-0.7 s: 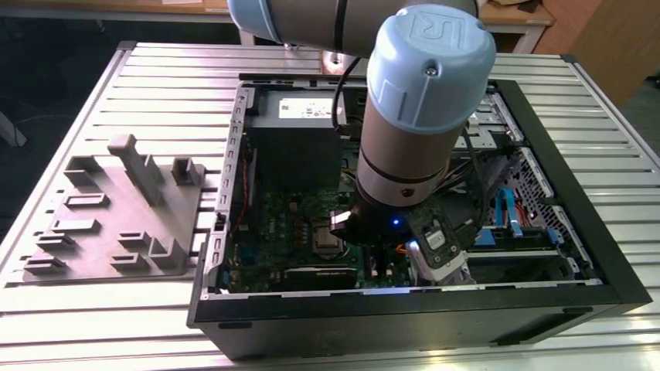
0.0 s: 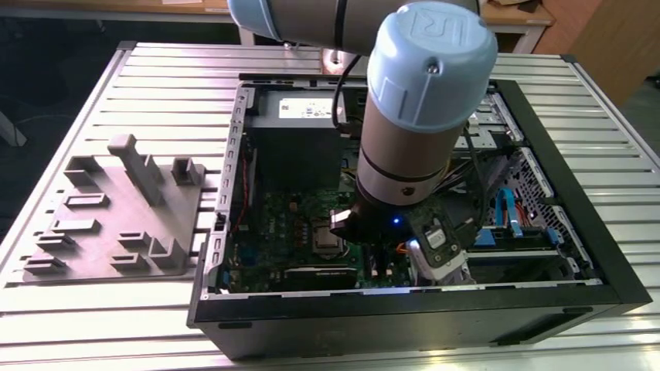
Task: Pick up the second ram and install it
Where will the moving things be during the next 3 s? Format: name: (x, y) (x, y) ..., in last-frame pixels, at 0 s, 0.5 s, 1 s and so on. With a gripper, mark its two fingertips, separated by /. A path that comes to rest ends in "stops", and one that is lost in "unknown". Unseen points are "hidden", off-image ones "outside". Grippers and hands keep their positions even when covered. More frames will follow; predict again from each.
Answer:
gripper: (382, 256)/(381, 256) (383, 252)/(383, 252) (385, 248)/(385, 248) (385, 248)/(385, 248) (384, 246)/(384, 246) (383, 239)/(383, 239) (383, 232)/(382, 232)

